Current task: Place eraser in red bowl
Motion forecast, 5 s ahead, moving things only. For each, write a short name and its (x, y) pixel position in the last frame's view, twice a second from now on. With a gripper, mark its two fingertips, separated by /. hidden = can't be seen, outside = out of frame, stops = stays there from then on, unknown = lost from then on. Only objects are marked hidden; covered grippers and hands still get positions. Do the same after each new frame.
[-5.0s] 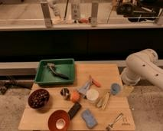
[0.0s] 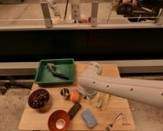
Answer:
robot's right gripper: (93, 104)/(82, 88) (91, 104)/(80, 89) (87, 105)/(76, 90) (85, 105)/(74, 90) (83, 105)/(73, 91) (82, 106)/(72, 91) (80, 106)/(70, 92) (79, 107)/(69, 92) (77, 107)/(68, 93) (78, 109)/(68, 94) (79, 114)/(68, 99)

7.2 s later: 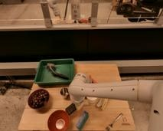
black eraser: (73, 108) (70, 107) (63, 110) (56, 116) (57, 118) (59, 120) (60, 122) stops
robot's right gripper: (74, 105)/(74, 104) (72, 103)/(71, 102) (66, 105)/(65, 104) (60, 111)/(57, 109) (66, 115)/(52, 109) (68, 115)/(49, 109) stops

